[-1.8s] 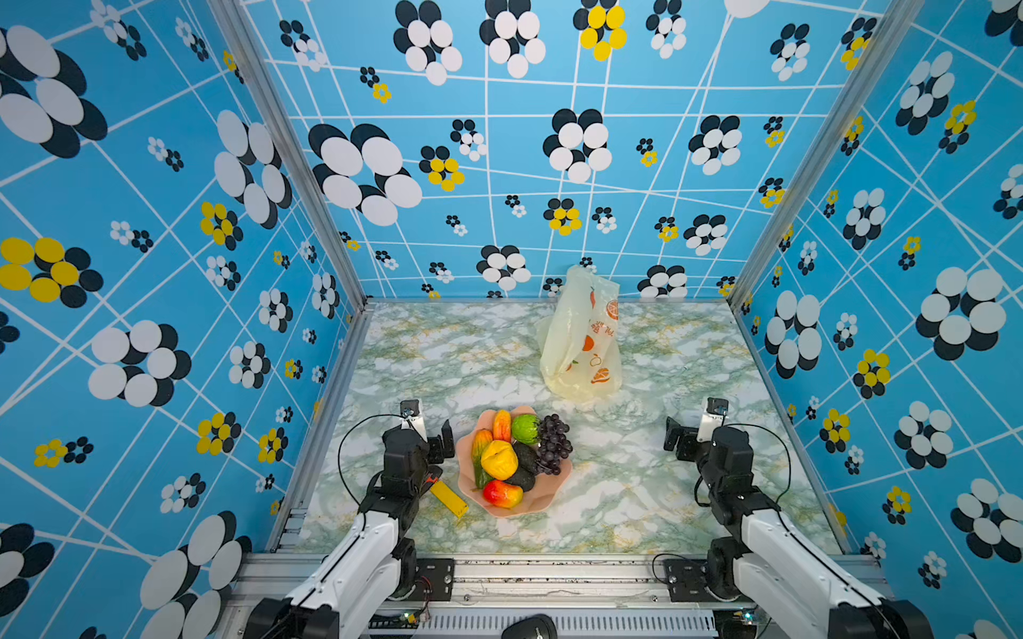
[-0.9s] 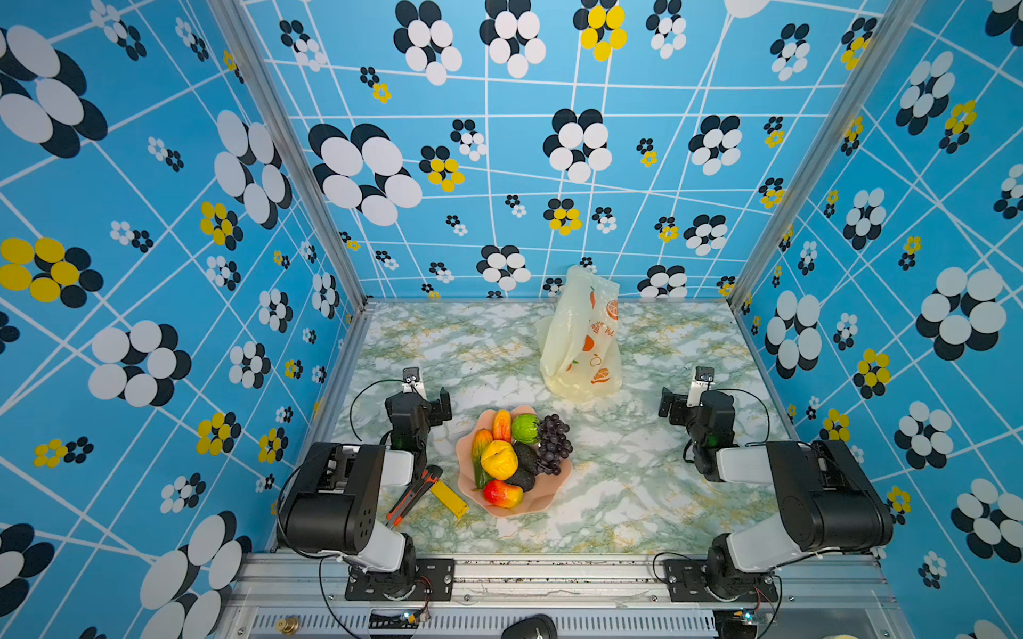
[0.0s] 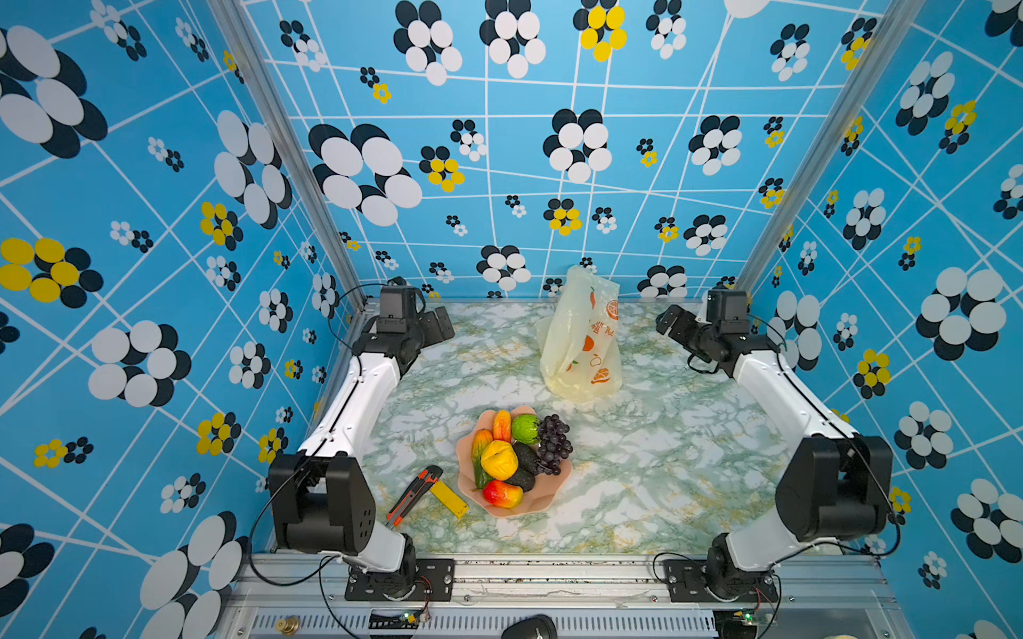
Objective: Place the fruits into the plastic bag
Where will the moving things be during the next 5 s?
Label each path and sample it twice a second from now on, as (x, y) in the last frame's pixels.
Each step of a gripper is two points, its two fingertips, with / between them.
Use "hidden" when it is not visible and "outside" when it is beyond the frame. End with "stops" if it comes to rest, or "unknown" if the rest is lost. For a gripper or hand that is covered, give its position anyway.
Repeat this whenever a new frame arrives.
plastic bag with orange print: (580, 339) (580, 339) (581, 340) (587, 307) (603, 292) (602, 321) (587, 332) (580, 337) (578, 341) stops
left gripper: (444, 308)/(452, 334) (472, 332)/(479, 359) (465, 367)/(471, 395) (463, 383)/(467, 412) (483, 367)/(487, 393) (489, 330)/(508, 350) (503, 309)/(505, 334) (513, 302)/(499, 333) (513, 296)/(498, 327) (508, 297)/(494, 318) (505, 302)/(500, 308)
right gripper: (665, 310)/(657, 329) (577, 299)/(572, 324) (562, 317)/(567, 333) (584, 318)/(590, 328) (614, 328)/(618, 340) (618, 359)/(624, 368) (613, 372)/(620, 377) (612, 380)/(619, 384) (612, 385)/(619, 388) stops

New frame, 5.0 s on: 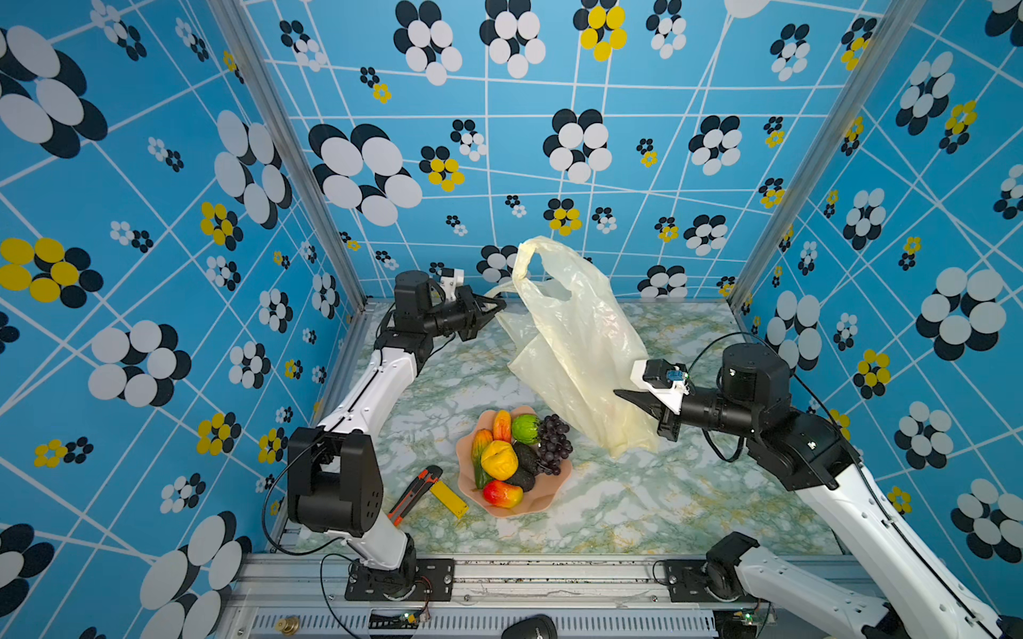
plastic bag with orange print: (577, 347) (553, 332) (535, 340) (521, 348) (520, 351) (516, 351) (518, 347) (530, 334) (557, 293) (550, 312) (531, 337)
left gripper: (505, 302)/(500, 308) (491, 265)/(488, 272) (508, 293)/(504, 300) (521, 315)/(516, 323) (521, 315)/(516, 323) (520, 316)/(515, 324) (511, 316)/(506, 324) (490, 302)/(489, 310) (478, 271)/(480, 280) (477, 325)/(478, 333) (470, 361)/(472, 369)
right gripper: (614, 391)/(620, 395) (630, 371)/(651, 356) (618, 364)/(639, 373) (605, 364)/(626, 391) (585, 381)/(607, 409) (571, 383)/(589, 407) (572, 375)/(583, 389) (597, 333)/(598, 340) (640, 276)/(636, 286) (617, 337)/(614, 348) (589, 373)/(588, 382)

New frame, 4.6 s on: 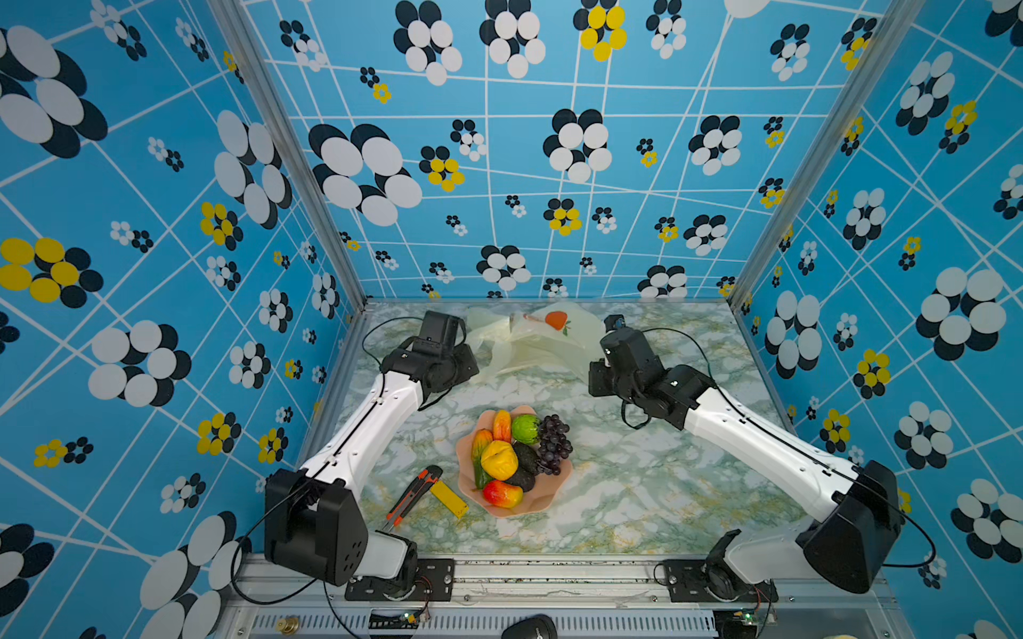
plastic bag with orange print: (535, 340) (529, 336) (523, 332) (539, 290) (559, 258) (567, 271) (572, 252) (567, 261) (543, 329) (537, 346) (537, 346)
left gripper: (473, 359)/(475, 367) (470, 361)/(471, 369) (466, 363)/(468, 371) (472, 268)/(474, 276) (483, 226)/(485, 234) (490, 326)/(492, 334) (487, 285)/(489, 294) (481, 292)/(483, 301) (483, 362)/(486, 376) (497, 361)/(501, 381) (495, 377)/(494, 400)
right gripper: (593, 372)/(591, 382) (588, 373)/(587, 382) (584, 374)/(583, 383) (592, 279)/(590, 288) (594, 241)/(590, 250) (584, 341)/(583, 352) (619, 270)/(622, 289) (631, 273)/(635, 293) (599, 366)/(595, 384) (597, 347)/(591, 372) (595, 347)/(588, 371)

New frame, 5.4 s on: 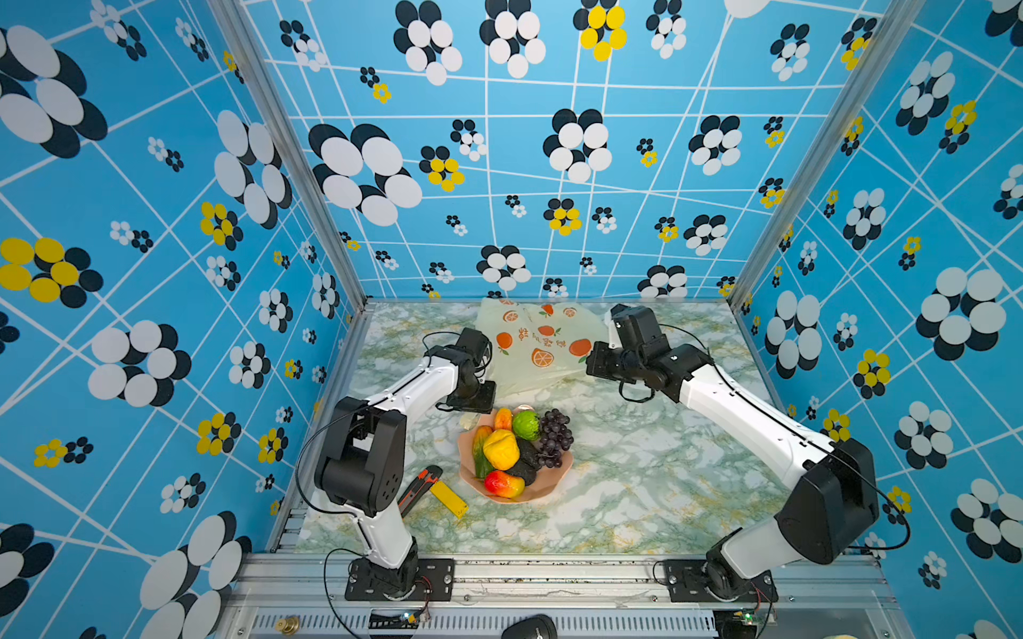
plastic bag with orange print: (537, 345) (528, 346) (517, 345) (495, 345) (474, 345) (464, 343) (462, 347) (464, 348) (470, 350) (476, 352) (483, 354)
red-yellow mango: (504, 484) (518, 494) (527, 500) stops
left gripper: (494, 388)/(489, 414) (483, 388)/(480, 404) (473, 381)/(471, 391) (455, 385)/(454, 394) (437, 388)/(437, 398) (432, 391)/(432, 401) (442, 413)/(446, 436) (459, 423)/(462, 447) (457, 417)/(459, 435) (455, 411)/(455, 423) (459, 408)/(459, 417)
right gripper: (593, 347)/(587, 371) (595, 345)/(589, 370) (593, 337)/(587, 363) (570, 328)/(566, 354) (546, 320)/(544, 345) (540, 327)/(537, 353) (544, 319)/(538, 345) (545, 318)/(539, 343) (558, 323)/(552, 348) (570, 327)/(565, 353) (577, 350)/(571, 376)

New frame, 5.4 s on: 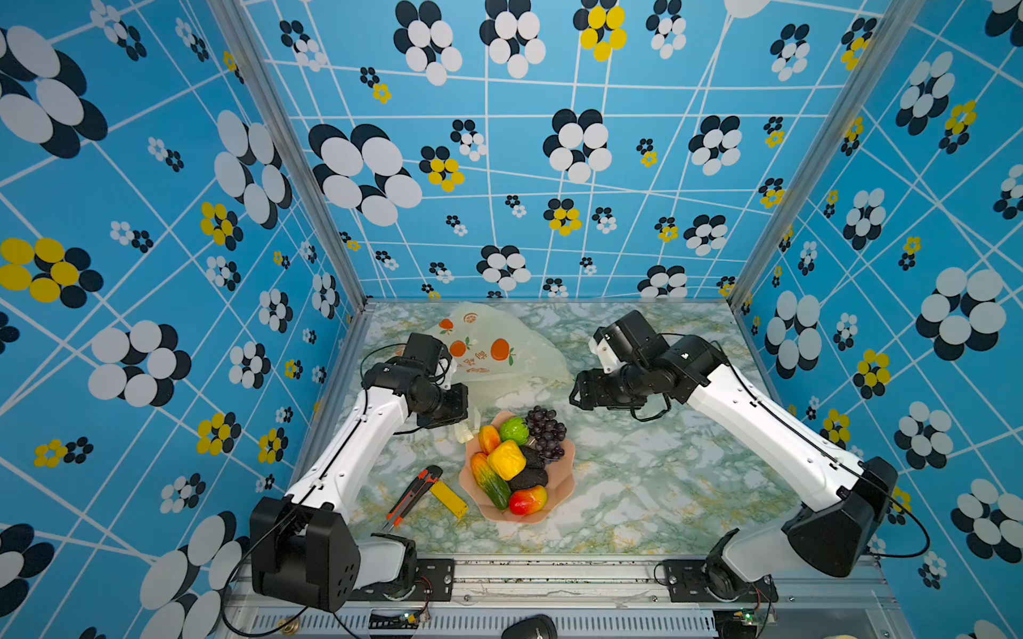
dark purple grapes: (545, 433) (545, 433) (545, 433) (545, 433) (546, 434) (553, 433) (559, 424) (559, 397) (550, 368) (531, 356) (518, 355)
left gripper: (465, 406)/(465, 415) (468, 404)/(468, 414) (468, 403)/(468, 412) (468, 403)/(468, 412) (469, 403)/(469, 412) (470, 403)/(470, 412) (471, 403)/(470, 412) (475, 399)/(472, 407) (482, 388)/(479, 394) (489, 374)/(486, 381) (494, 369)/(491, 375)
right gripper: (579, 377)/(572, 404) (553, 388)/(550, 415) (537, 394)/(539, 420) (532, 405)/(542, 426) (532, 414)/(544, 429) (541, 412)/(551, 424) (547, 402)/(556, 414) (551, 377)/(556, 391) (548, 350)/(550, 366) (533, 340)/(535, 355) (522, 342)/(524, 357)

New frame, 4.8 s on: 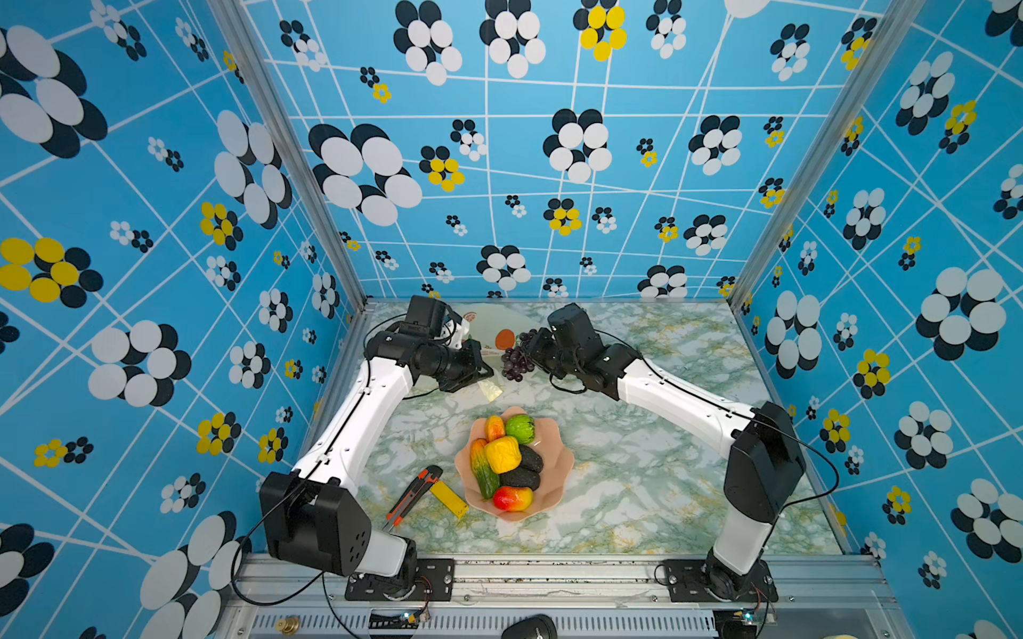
plastic bag with orange print: (499, 347) (500, 345) (502, 345) (504, 343) (510, 338) (515, 333) (521, 327) (518, 335) (518, 332) (500, 335) (488, 339)
dark purple grapes: (521, 356) (514, 352) (508, 354) (502, 351) (502, 347) (503, 345) (504, 343) (497, 345) stops
left gripper: (492, 371)/(489, 377) (498, 367)/(494, 373) (504, 361)/(501, 367) (511, 359)/(508, 366) (520, 360)/(517, 367) (527, 361)/(524, 368) (534, 363)/(531, 369) (535, 366)/(532, 372) (534, 367)/(531, 374) (505, 375)/(500, 383) (476, 395)/(473, 403)
right gripper: (524, 342)/(526, 356) (519, 343)/(521, 358) (511, 350)/(513, 362) (502, 345)/(504, 358) (502, 338)/(504, 351) (504, 336)/(506, 349) (507, 334)/(508, 347) (500, 335)/(504, 348) (504, 329)/(508, 351) (510, 329)/(519, 355) (524, 304)/(532, 331)

